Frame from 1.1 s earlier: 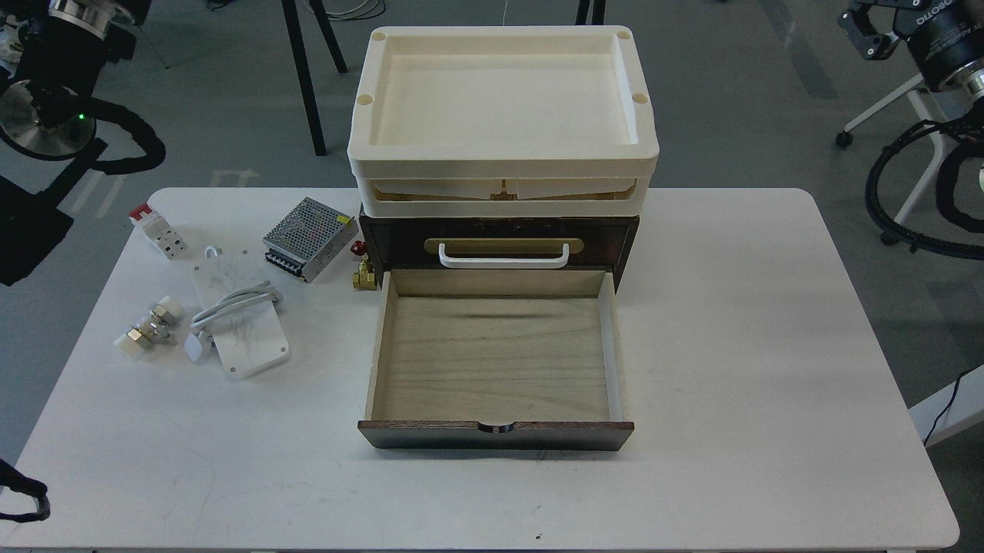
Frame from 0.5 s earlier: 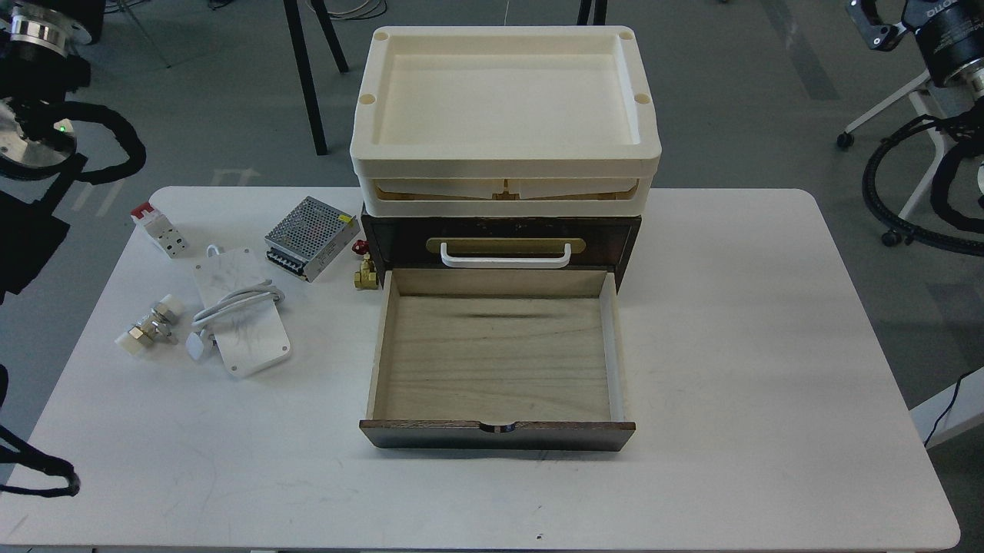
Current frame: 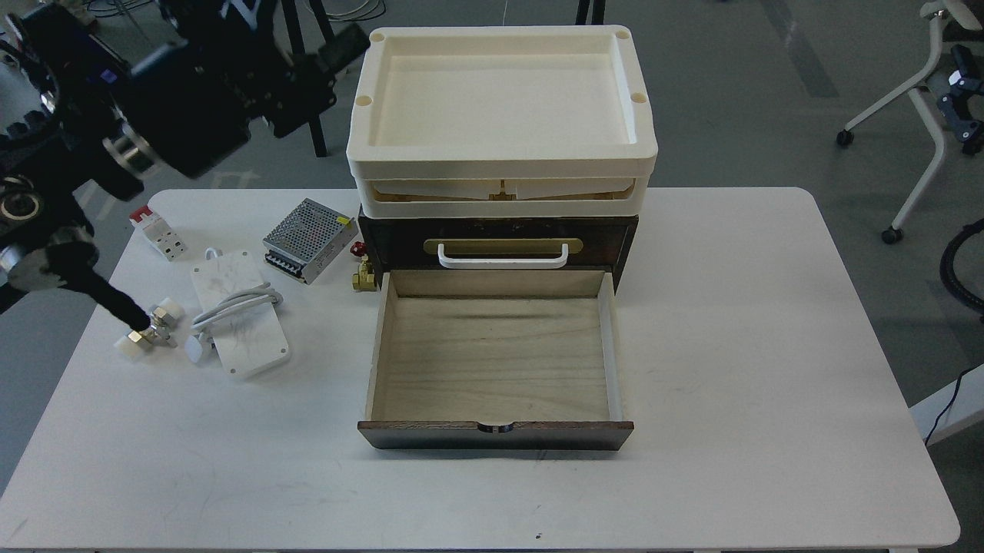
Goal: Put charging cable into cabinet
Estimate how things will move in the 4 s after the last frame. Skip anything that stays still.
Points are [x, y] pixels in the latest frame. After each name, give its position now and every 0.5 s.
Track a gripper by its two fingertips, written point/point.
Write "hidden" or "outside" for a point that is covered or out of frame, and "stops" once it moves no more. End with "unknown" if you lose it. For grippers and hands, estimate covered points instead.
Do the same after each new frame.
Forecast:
white power strip with coiled cable: [238, 315] [238, 315] [238, 315] [261, 317] [327, 323] [394, 329] [467, 334] [465, 323] [472, 351]
robot's left gripper: [337, 47]/[352, 107] [267, 284]/[226, 244] [255, 313]/[222, 276] [242, 319]/[235, 311] [229, 310]/[229, 310] [321, 301]/[321, 301] [458, 339]/[458, 339] [437, 316]/[423, 317] [439, 306]/[411, 313]
robot's right gripper: outside/[968, 53] outside/[981, 97] outside/[982, 115] outside outside/[982, 135] outside outside outside outside

